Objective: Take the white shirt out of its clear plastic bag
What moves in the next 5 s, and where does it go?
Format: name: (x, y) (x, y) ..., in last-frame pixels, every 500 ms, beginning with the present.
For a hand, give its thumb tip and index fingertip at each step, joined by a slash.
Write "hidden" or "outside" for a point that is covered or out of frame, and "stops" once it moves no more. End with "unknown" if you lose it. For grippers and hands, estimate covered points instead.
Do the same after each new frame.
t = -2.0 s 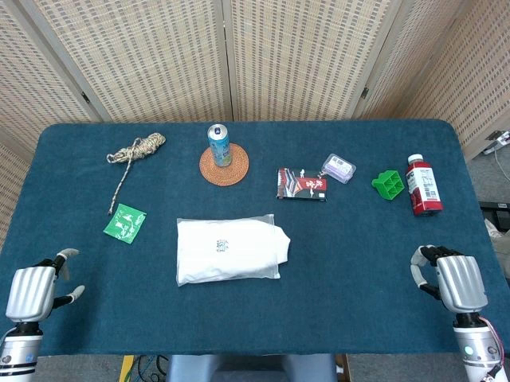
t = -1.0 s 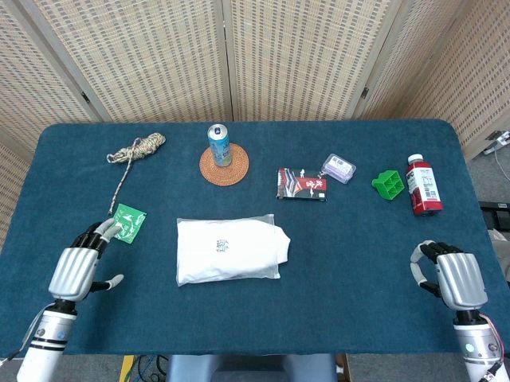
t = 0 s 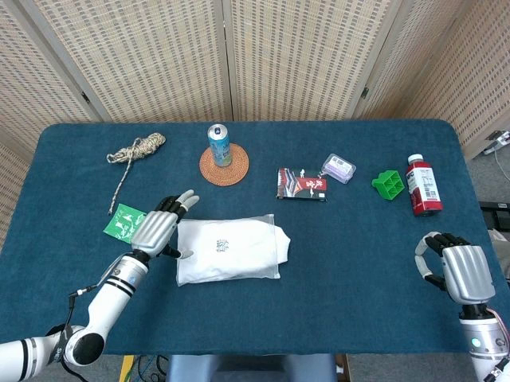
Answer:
clear plastic bag: (227, 250) (227, 250) (227, 250) (227, 250) (225, 252) (222, 259) (222, 259) (222, 257) (222, 255) (224, 254) (226, 254)
left robot hand: (192, 253)/(198, 197) (214, 265)/(228, 212) (227, 268)/(244, 217) (229, 272)/(245, 223) (229, 271)/(241, 225) (232, 269)/(241, 233) (231, 267)/(240, 231) stops
right robot hand: (417, 256)/(418, 251) (417, 258)/(418, 254) (415, 261)/(415, 256) (412, 262)/(412, 257) (407, 263)/(407, 258) (399, 262)/(400, 257) (382, 259)/(384, 247) (346, 250)/(342, 220) (315, 245)/(307, 207) (295, 242)/(286, 208) (279, 239)/(271, 214)

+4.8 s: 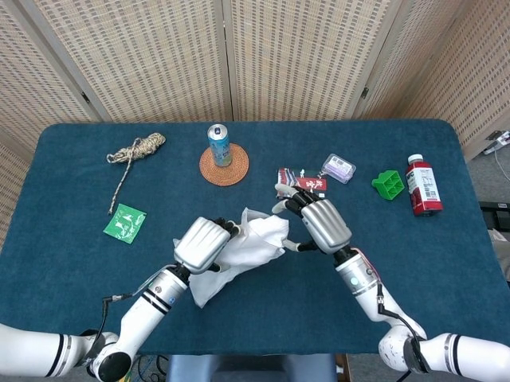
clear plastic bag: (226, 254) (226, 253) (224, 253) (224, 252) (222, 250) (228, 247) (244, 242) (252, 239) (255, 239) stops
white shirt: (233, 251) (232, 250) (230, 250) (229, 250) (227, 248) (233, 244) (247, 240) (256, 237) (259, 236) stops
left robot hand: (229, 267)/(241, 229) (227, 267)/(239, 229) (224, 265)/(239, 229) (223, 265)/(237, 227) (219, 263)/(229, 227) (207, 263)/(224, 219) (201, 269)/(221, 223) (210, 280)/(228, 245) (227, 292)/(242, 268) (238, 296)/(252, 275) (241, 294)/(257, 274)
right robot hand: (284, 242)/(273, 211) (271, 234)/(267, 219) (271, 239)/(266, 221) (272, 235)/(267, 222) (273, 224)/(268, 217) (277, 213)/(272, 208) (294, 206)/(289, 201) (308, 205)/(304, 200) (315, 204)/(311, 200) stops

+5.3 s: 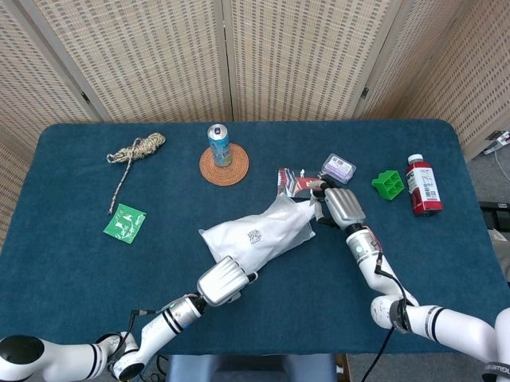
clear plastic bag: (257, 238) (257, 238) (257, 238) (258, 238) (258, 238) (258, 238) (259, 237) (260, 236) (260, 236) (258, 234) (240, 233)
white shirt: (261, 236) (261, 236) (261, 236) (262, 236) (262, 236) (262, 235) (263, 235) (264, 234) (264, 234) (266, 231) (273, 226)
left robot hand: (241, 294)/(257, 275) (238, 292)/(253, 275) (235, 289)/(247, 276) (236, 288)/(248, 275) (236, 288)/(248, 274) (236, 287)/(248, 274) (235, 286)/(246, 274) (235, 286)/(246, 274) (233, 286)/(245, 274) (218, 274)/(228, 261) (193, 265)/(201, 250)
right robot hand: (316, 205)/(312, 200) (316, 205)/(312, 201) (316, 205)/(312, 200) (318, 204)/(314, 200) (320, 204)/(315, 200) (320, 204)/(315, 200) (321, 204)/(316, 200) (321, 205)/(316, 201) (321, 205)/(316, 201) (326, 198)/(322, 191) (334, 189)/(328, 182)

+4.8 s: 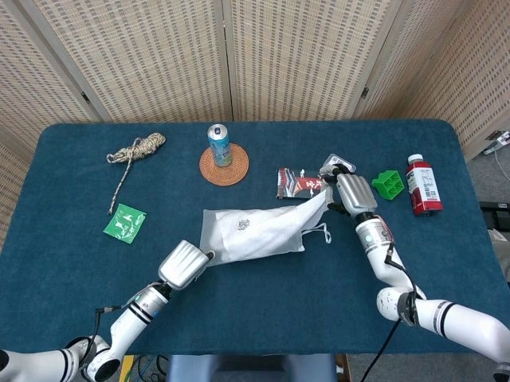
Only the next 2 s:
clear plastic bag: (251, 234) (223, 231) (190, 228) (177, 220) (175, 220)
white shirt: (268, 229) (282, 222) (294, 227) (295, 227) (299, 233)
left robot hand: (204, 267)/(214, 253) (175, 260)/(183, 246) (142, 251)/(147, 236) (127, 247)/(131, 232) (119, 259)/(127, 211)
right robot hand: (329, 193)/(324, 185) (340, 184)/(335, 177) (351, 181)/(347, 174) (355, 181)/(351, 174) (362, 210)/(369, 166)

